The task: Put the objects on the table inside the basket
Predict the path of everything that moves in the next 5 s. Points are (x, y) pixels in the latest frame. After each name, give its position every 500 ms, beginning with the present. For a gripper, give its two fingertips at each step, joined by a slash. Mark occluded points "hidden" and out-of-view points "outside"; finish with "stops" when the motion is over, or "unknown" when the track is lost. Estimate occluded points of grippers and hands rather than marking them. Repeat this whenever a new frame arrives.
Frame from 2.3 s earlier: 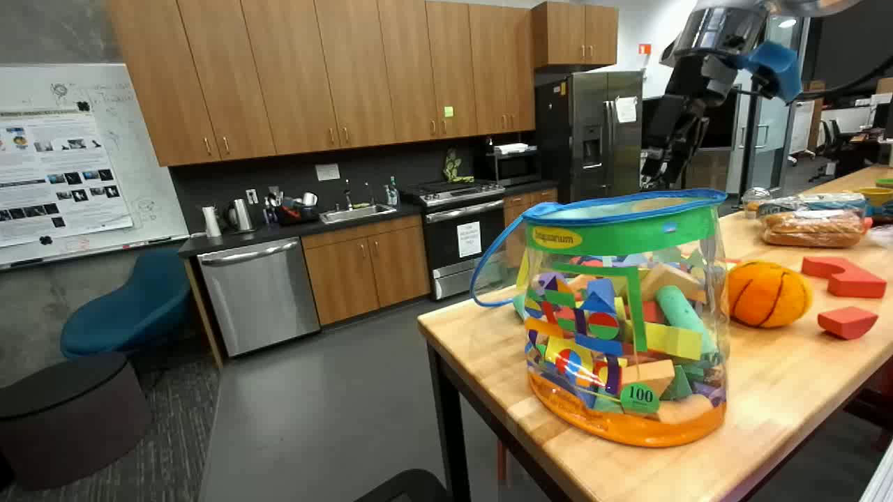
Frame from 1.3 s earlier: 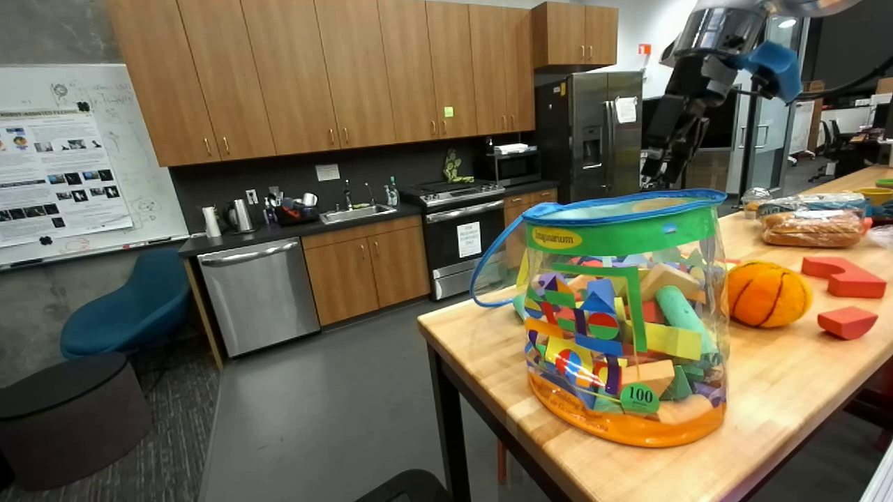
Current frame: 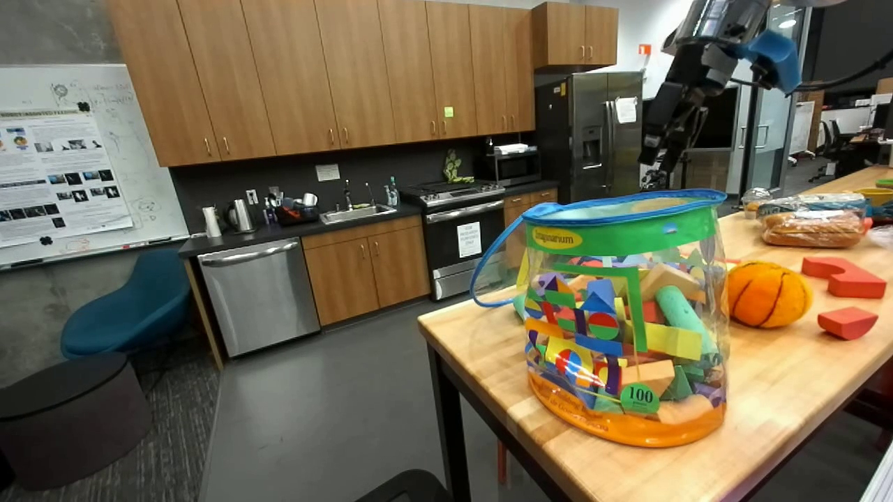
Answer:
gripper: (663, 175)/(645, 168) (662, 117)/(641, 97) (684, 104)/(659, 82) (705, 112)/(677, 93) (709, 115)/(680, 98) (709, 115)/(680, 97) (713, 135)/(682, 120) (697, 174)/(665, 165) (679, 197)/(646, 194) (681, 197)/(648, 193) (690, 207)/(658, 206)

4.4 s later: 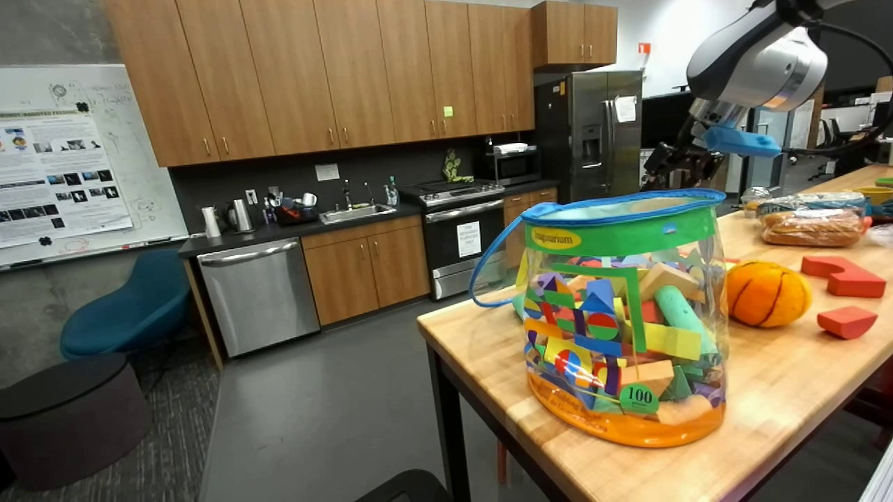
purple block: hidden hidden hidden hidden hidden hidden hidden hidden hidden (661, 141) (632, 109)
gripper: (681, 197)/(648, 193) (686, 202)/(654, 201) (695, 231)/(664, 232) (678, 247)/(648, 250) (677, 260)/(647, 264) (682, 270)/(653, 276) (674, 265)/(660, 268) (677, 236)/(664, 239) (674, 196)/(662, 199) (654, 138)/(642, 142) (618, 104)/(607, 110)

